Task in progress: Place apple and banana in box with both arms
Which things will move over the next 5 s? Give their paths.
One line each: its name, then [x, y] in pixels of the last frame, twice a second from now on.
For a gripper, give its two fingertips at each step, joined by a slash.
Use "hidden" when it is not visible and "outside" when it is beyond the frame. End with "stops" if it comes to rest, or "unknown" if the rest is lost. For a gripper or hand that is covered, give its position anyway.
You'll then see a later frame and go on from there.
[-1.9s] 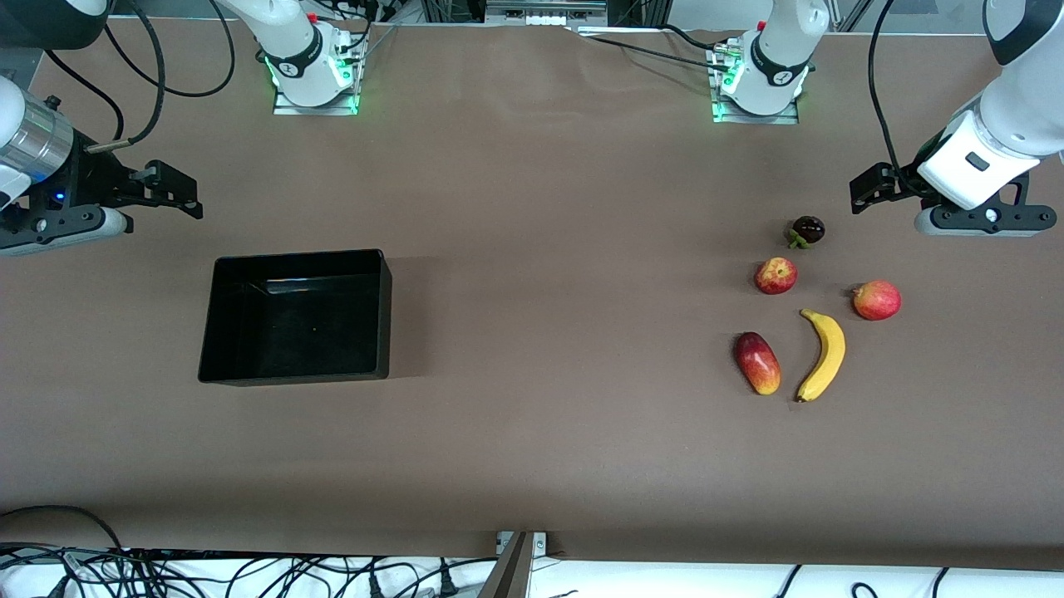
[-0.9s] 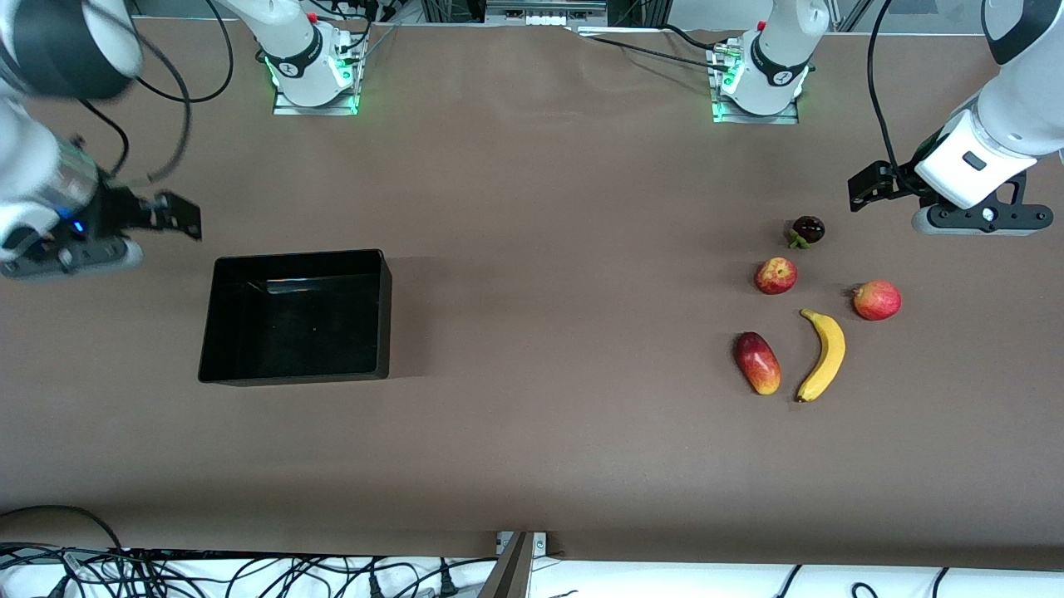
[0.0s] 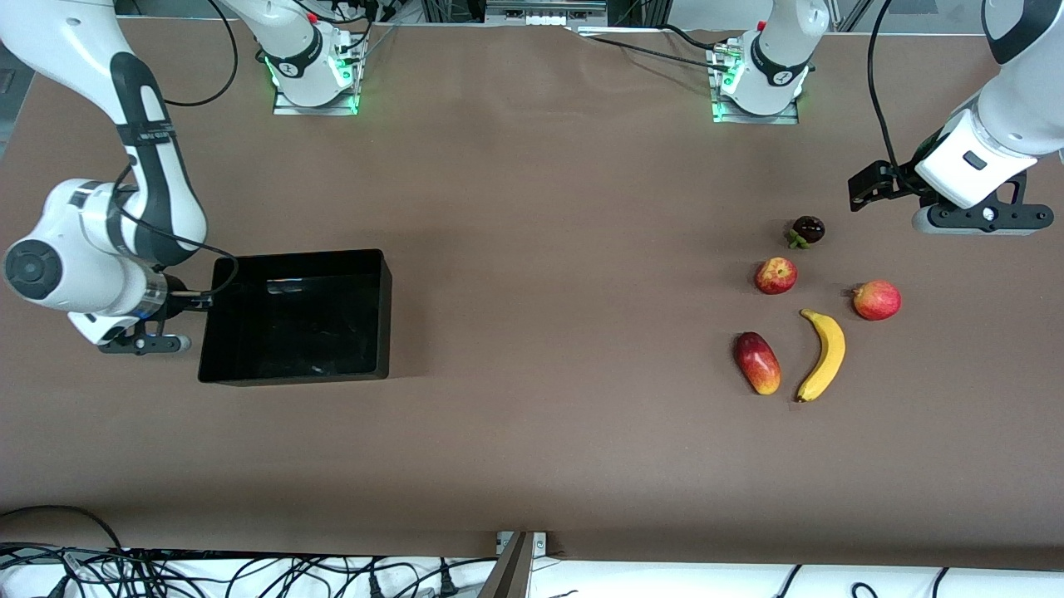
black box: [296, 316] [299, 316] [342, 316] [384, 317] [502, 286] [606, 283] [632, 288] [639, 286] stops
robot's left gripper: [854, 206]/[918, 206] [854, 205]/[918, 206] [854, 205]/[918, 206] [846, 203]/[909, 205] [845, 202]/[909, 204] [846, 202]/[910, 204] [846, 202]/[910, 204] [846, 202]/[911, 204] [845, 198]/[909, 200] [814, 234]/[869, 248] [777, 269]/[821, 290]
robot's right gripper: [180, 307]/[226, 307] [203, 302]/[232, 303] [215, 305]/[218, 305] [271, 315]/[274, 315] [409, 278]/[411, 277] [525, 266]/[527, 265] [546, 267]/[548, 267] [551, 270]/[553, 270] [558, 268]/[562, 268] [537, 281]/[573, 279] [410, 298]/[465, 296]

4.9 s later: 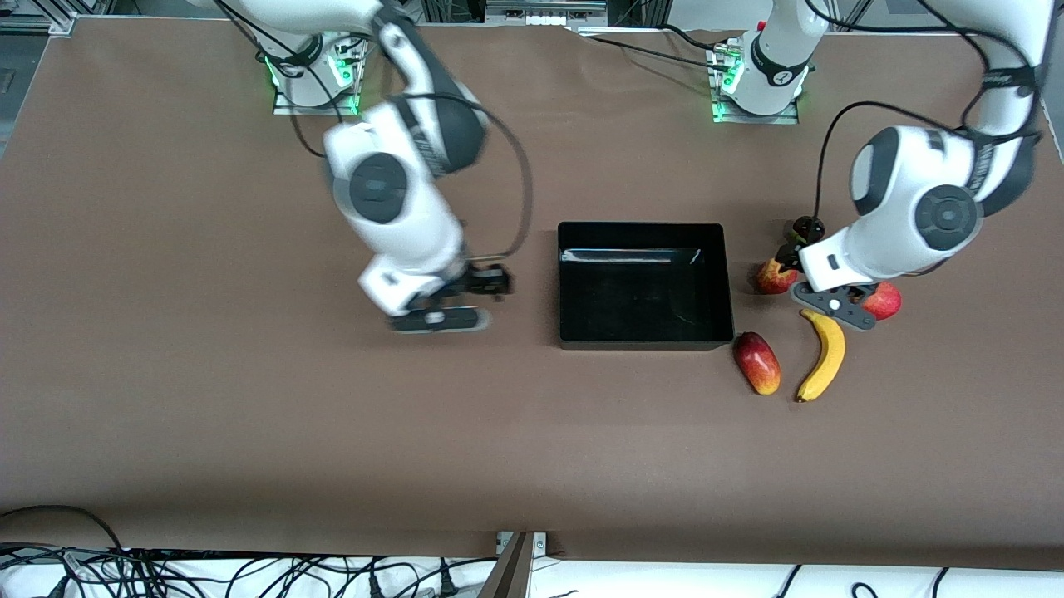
red apple: [776, 276] [777, 276] [780, 277] [771, 262] hidden [672, 267] hidden hidden [670, 267] stops
robot's left gripper: [782, 269]/[828, 290] [766, 268]/[806, 286] [767, 274]/[794, 287] [774, 257]/[804, 273] [674, 234]/[705, 248] [657, 258]/[683, 273] [654, 258]/[681, 274] [675, 261]/[719, 282] [787, 310]/[836, 325] [813, 353]/[855, 375] [819, 358]/[834, 368]
robot's right gripper: [439, 298]/[493, 296] [292, 260]/[352, 254] [232, 211]/[293, 203] [175, 199]/[237, 191] [161, 194]/[225, 191] [148, 193]/[215, 191] stops

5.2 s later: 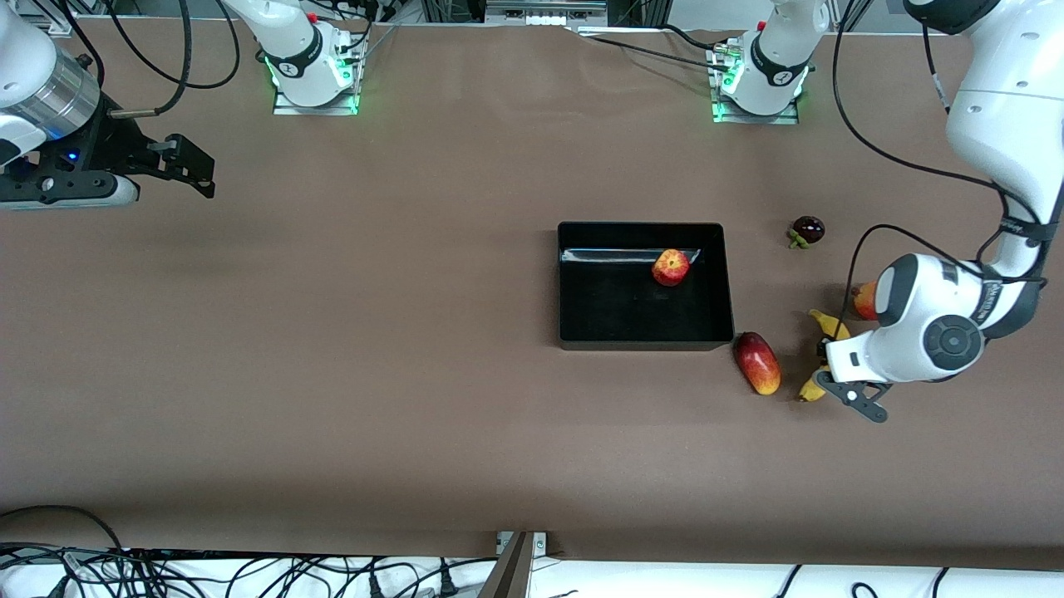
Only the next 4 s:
yellow banana: [830, 354] [765, 324] [700, 294] [644, 272] [618, 276] [609, 285] stops
robot's left gripper: [827, 361]/[841, 370] [846, 309]/[864, 315] [709, 272]/[728, 277] [641, 277]/[658, 281] [617, 269]/[633, 274] [607, 289]/[622, 293] [608, 294]/[642, 304] [704, 273]/[764, 280] [853, 244]/[922, 252]

